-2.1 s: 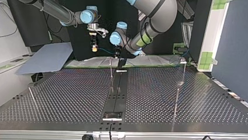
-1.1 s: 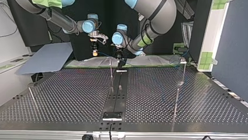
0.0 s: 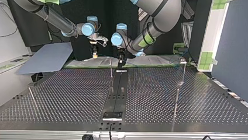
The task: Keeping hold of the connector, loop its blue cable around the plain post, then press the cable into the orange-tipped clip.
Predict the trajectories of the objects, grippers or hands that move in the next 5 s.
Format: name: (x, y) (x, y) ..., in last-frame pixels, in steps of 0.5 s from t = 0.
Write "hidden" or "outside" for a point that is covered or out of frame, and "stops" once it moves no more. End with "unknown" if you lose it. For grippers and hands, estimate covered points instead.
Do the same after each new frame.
thin blue cable with connector: (150, 79) (150, 79) (150, 81) (149, 81) (149, 82) (148, 82) (148, 81) (147, 79) (146, 77) stops
robot's left gripper: (121, 62) (118, 65) (120, 68) (121, 72) (122, 73) (124, 75) (122, 74) (123, 68) (115, 66) (118, 55) (113, 51)
robot's right gripper: (96, 56) (94, 58) (96, 59) (95, 63) (94, 66) (91, 68) (90, 68) (88, 68) stops

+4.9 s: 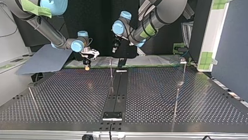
robot's left gripper: (115, 50) (111, 54) (111, 54) (114, 54) (116, 54) (116, 54) (117, 49) (118, 49) (121, 50) (124, 49) (130, 45)

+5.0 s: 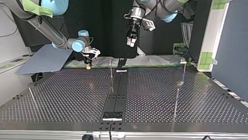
robot's left gripper: (130, 45) (137, 36) (143, 25) (144, 23) stops
robot's right gripper: (89, 66) (88, 67) (83, 70) (80, 74) stops

